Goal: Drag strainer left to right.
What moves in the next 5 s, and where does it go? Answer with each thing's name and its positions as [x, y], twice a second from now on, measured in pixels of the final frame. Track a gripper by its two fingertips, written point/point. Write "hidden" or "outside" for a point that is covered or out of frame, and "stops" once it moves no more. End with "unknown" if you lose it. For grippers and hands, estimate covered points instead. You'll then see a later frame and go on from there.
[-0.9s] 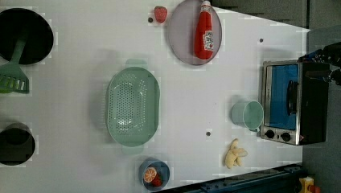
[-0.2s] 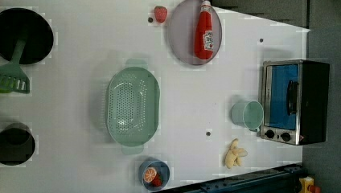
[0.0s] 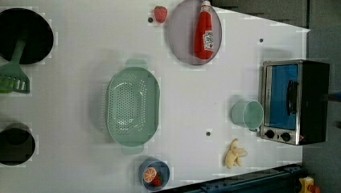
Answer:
green strainer: [133, 107] [133, 107] [133, 107] [133, 107] [146, 107] [150, 107] [156, 104] [165, 103] [181, 103] [199, 103] [211, 101]
robot gripper: outside [205, 109]/[224, 134] [154, 113]/[168, 142] [130, 108]/[138, 135] [145, 96]/[148, 121] [147, 88]/[149, 113] [154, 92]/[156, 116] [164, 95]/[165, 119] [181, 96]/[182, 119] [198, 95]/[200, 118] [210, 94]/[212, 115]

